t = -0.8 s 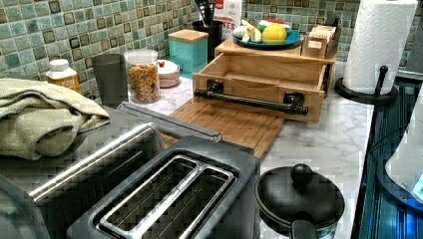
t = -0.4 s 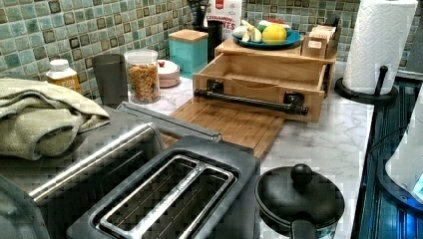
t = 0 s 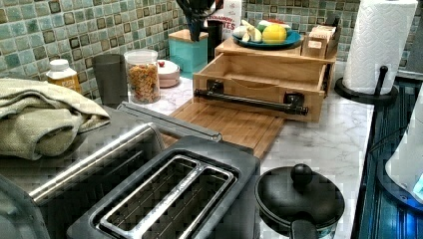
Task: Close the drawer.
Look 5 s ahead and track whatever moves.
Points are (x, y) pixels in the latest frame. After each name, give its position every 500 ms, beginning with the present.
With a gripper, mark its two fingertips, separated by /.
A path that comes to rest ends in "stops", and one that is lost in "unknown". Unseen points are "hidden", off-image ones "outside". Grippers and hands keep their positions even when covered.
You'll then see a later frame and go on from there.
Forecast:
wooden drawer with black handle: (263, 84) (263, 84) (263, 84) (263, 84) (263, 84) (263, 84) (263, 84) (266, 81) (271, 72) (276, 64) (277, 62)
black robot gripper: (194, 42)/(197, 40) (208, 67)/(210, 65) (214, 86)/(217, 84) (212, 96)/(215, 94) (223, 112)/(225, 110) (235, 116)/(237, 113) (231, 110)/(233, 108) (235, 106)/(237, 104) (243, 96)/(244, 93) (252, 84)/(253, 82) (254, 82)/(255, 79)

